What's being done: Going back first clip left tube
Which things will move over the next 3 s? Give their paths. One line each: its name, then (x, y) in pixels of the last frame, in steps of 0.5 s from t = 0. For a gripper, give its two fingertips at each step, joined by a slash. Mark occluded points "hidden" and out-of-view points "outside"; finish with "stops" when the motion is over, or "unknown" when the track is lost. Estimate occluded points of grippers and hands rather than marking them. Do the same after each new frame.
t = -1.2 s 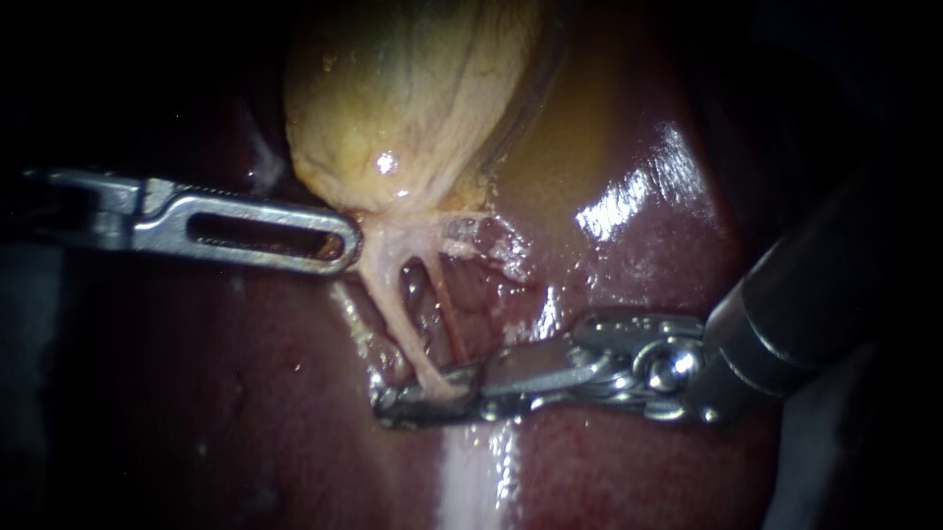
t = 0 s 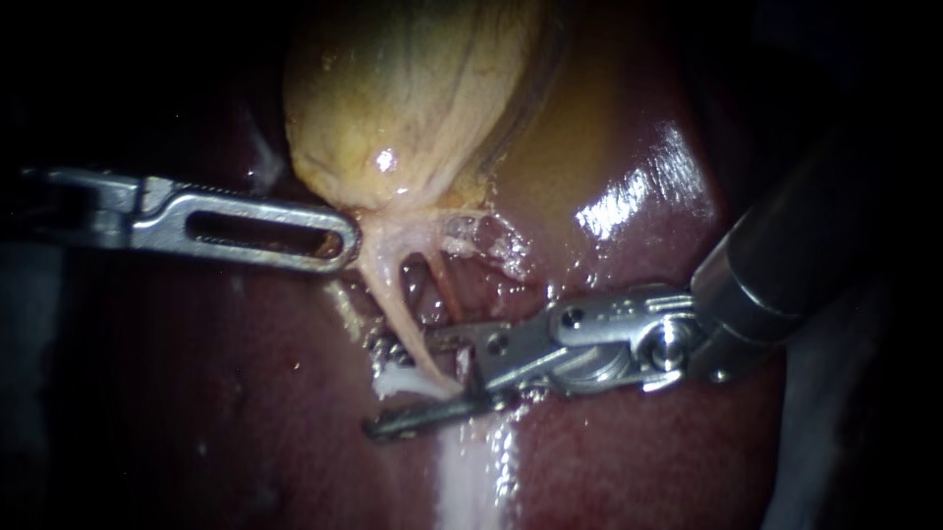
white surgical clip: (417, 384) (419, 387) (420, 389) (420, 389) (426, 391) (430, 394) (433, 396)
pale cystic duct tube: (402, 327) (402, 327) (402, 327) (402, 327) (415, 327) (432, 329) (448, 333)
thin red artery tube: (445, 312) (445, 312) (445, 312) (445, 312) (453, 313) (462, 315) (470, 317)
left gripper: (358, 240)/(355, 249) (357, 240)/(354, 249) (357, 240)/(354, 249) (358, 240)/(355, 249) (375, 240)/(372, 249) (403, 248)/(399, 257) (433, 259)/(429, 268)
right gripper: (373, 347)/(365, 431) (435, 321)/(431, 408) (502, 286)/(503, 380) (551, 260)/(554, 357) (560, 256)/(563, 353) stops

